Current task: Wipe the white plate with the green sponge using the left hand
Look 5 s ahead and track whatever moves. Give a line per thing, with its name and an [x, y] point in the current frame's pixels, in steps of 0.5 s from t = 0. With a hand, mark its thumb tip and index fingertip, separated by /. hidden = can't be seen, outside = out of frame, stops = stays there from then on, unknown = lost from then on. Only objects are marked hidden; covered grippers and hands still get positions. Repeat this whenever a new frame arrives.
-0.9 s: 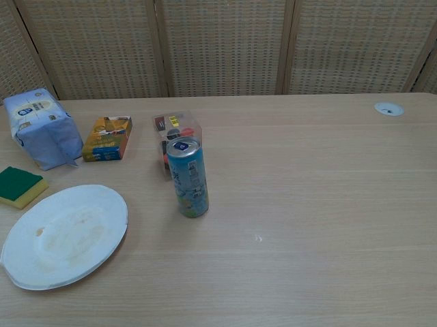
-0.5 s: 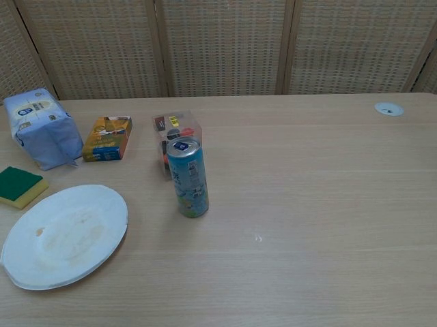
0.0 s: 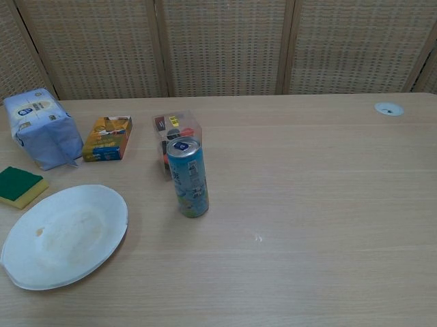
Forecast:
green and yellow sponge: [18, 187] [18, 187] [18, 188] [21, 186] [42, 170] [33, 201] [36, 210] [40, 212] [41, 198] [38, 213] [41, 217]
left robot hand: outside [0, 201]/[34, 157] [7, 205]/[37, 171] [12, 200]/[40, 172] [38, 190]/[59, 151] [33, 217]/[48, 174] [39, 224]/[53, 185] [44, 226]/[56, 188] [43, 213]/[57, 171] [41, 228]/[55, 188] [46, 231]/[59, 193]

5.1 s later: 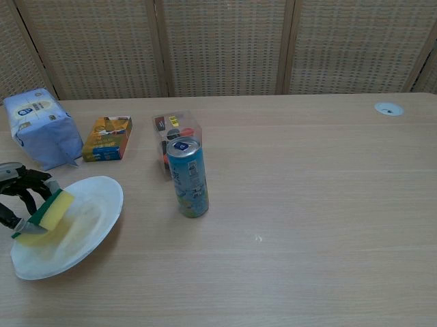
green and yellow sponge: [42, 217] [48, 206] [53, 205] [58, 196] [62, 204] [66, 206] [74, 204] [68, 198] [62, 211] [56, 175] [21, 169]
white plate: [67, 228] [71, 228] [73, 225] [81, 225] [81, 225] [81, 226] [81, 225] [79, 226] [78, 226] [85, 225] [87, 225]
left robot hand: [47, 231]/[60, 193] [52, 220]/[63, 181] [59, 218]/[68, 181] [63, 208]/[70, 171] [67, 216]/[75, 180] [71, 218]/[79, 181] [79, 215]/[85, 180] [72, 209]/[79, 172] [68, 223]/[75, 185] [60, 189]/[68, 150] [24, 183]/[36, 150]

